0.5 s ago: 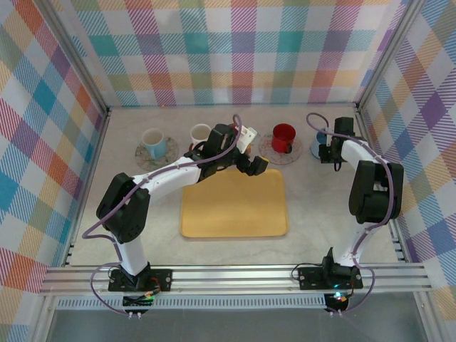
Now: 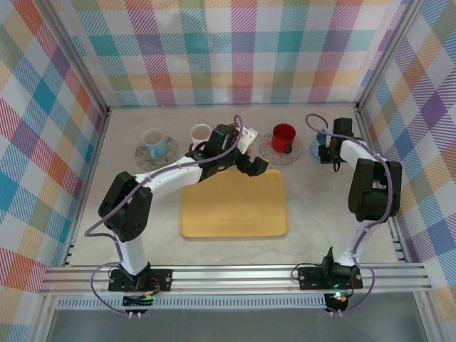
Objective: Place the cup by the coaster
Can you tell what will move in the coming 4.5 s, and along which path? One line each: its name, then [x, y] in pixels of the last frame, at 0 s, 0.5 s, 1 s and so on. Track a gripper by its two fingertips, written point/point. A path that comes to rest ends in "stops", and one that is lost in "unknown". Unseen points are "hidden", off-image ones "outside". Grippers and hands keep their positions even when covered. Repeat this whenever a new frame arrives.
robot's left gripper: [252, 148]/[268, 163] [253, 148]/[269, 163] [254, 149]/[270, 164] [259, 147]/[275, 164] [250, 125]/[270, 144] [173, 131]/[204, 139] [132, 168]/[160, 164] [139, 174]/[164, 170] [141, 174]/[165, 170] [141, 169]/[165, 166]
robot's right gripper: [325, 157]/[330, 157] [324, 154]/[332, 154] [323, 152]/[337, 151] [322, 141]/[347, 141] [321, 132]/[347, 133] [314, 148]/[339, 150] [313, 168]/[336, 174] [310, 166]/[333, 170] [302, 166]/[324, 167] [300, 164]/[323, 164]

